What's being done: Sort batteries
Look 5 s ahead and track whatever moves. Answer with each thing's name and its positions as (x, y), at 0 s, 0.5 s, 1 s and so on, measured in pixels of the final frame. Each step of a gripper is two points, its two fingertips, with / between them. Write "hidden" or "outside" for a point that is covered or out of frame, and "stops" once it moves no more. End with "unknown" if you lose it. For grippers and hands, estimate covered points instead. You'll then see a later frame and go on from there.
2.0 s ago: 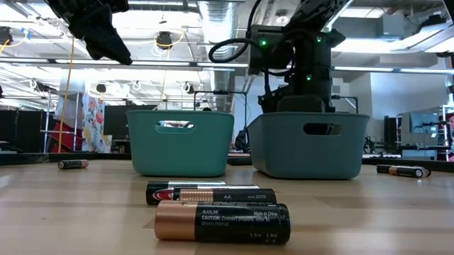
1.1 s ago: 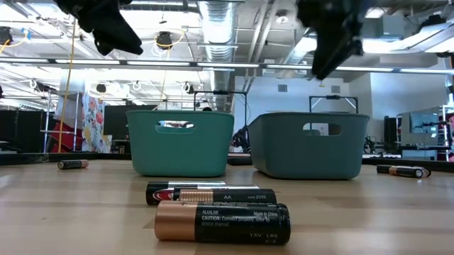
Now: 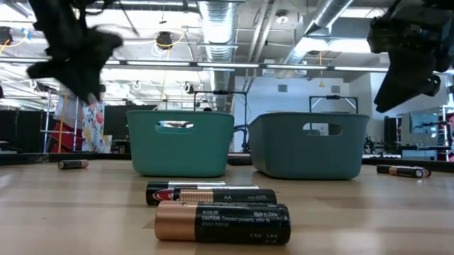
black and copper battery: (73, 164) (73, 164) (75, 164) (76, 164) (111, 122) (175, 83) (261, 82) (292, 107) hidden hidden hidden
robot's left gripper: (90, 105)/(98, 101) (69, 147)/(78, 146) (67, 169)/(75, 171) (66, 172)/(69, 173) (95, 123)/(97, 122) (171, 84)/(173, 83) (271, 81)/(273, 79) (292, 130)/(294, 129) (291, 145)/(293, 144) (288, 154)/(290, 154) (286, 155)/(294, 153)
robot's right gripper: (377, 104)/(379, 110) (374, 101)/(376, 108) (374, 100)/(376, 108) (374, 101)/(376, 108) (381, 92)/(381, 99) (387, 86)/(387, 94) (389, 92)/(388, 98) stops

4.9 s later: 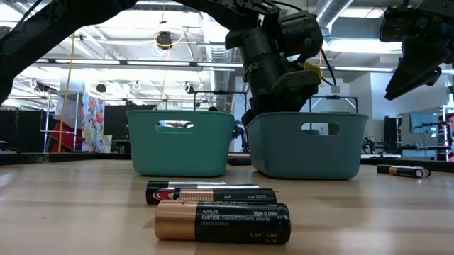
robot's left gripper: (287, 155)/(293, 153) (284, 122)/(290, 118) (227, 67)/(231, 63) (128, 62)/(132, 53) (9, 91)/(0, 83) outside outside outside outside outside (16, 89)/(12, 88)

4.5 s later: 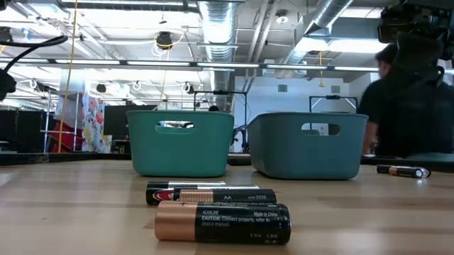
robot's left gripper: outside (16, 89)/(12, 88) (158, 75)/(157, 75) (195, 143)/(196, 142) (192, 161)/(196, 161) (200, 149)/(208, 148) (193, 70)/(198, 66) (87, 57)/(83, 48) outside outside outside
robot's right gripper: (384, 87)/(386, 95) (384, 87)/(386, 95) (383, 85)/(384, 93) (383, 85)/(384, 93) (383, 85)/(384, 93) (383, 85)/(384, 93) (383, 85)/(384, 93) (383, 85)/(384, 93) (380, 81)/(381, 90) stops

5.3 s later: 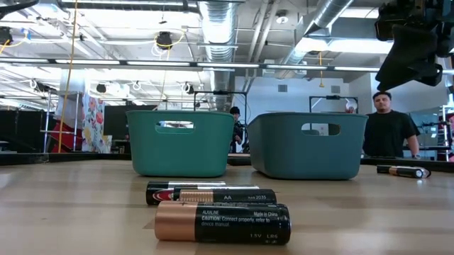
black and copper battery: hidden hidden (70, 68) (124, 78) (215, 95) (306, 113) hidden hidden hidden hidden hidden
robot's left gripper: outside outside outside (141, 56)/(139, 56) (230, 68)/(229, 68) (301, 117)/(303, 116) (294, 162)/(296, 162) (291, 160)/(296, 161) (252, 91)/(253, 86) (163, 49)/(162, 42) (15, 60)/(12, 51)

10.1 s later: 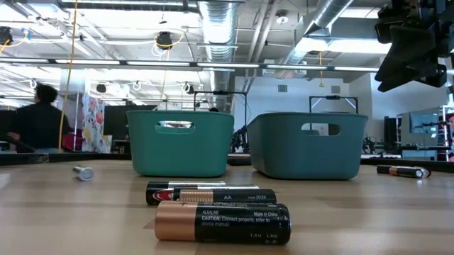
silver battery: (83, 172) (128, 171) stops
black and silver battery: hidden hidden (75, 80) (187, 93) hidden hidden hidden hidden hidden hidden hidden
robot's left gripper: outside outside (86, 83)/(85, 82) (207, 88)/(209, 88) (210, 128)/(213, 128) (201, 152)/(204, 152) (196, 154)/(202, 155) (206, 134)/(212, 134) (159, 55)/(162, 53) (97, 49)/(100, 48) (49, 125)/(53, 120)

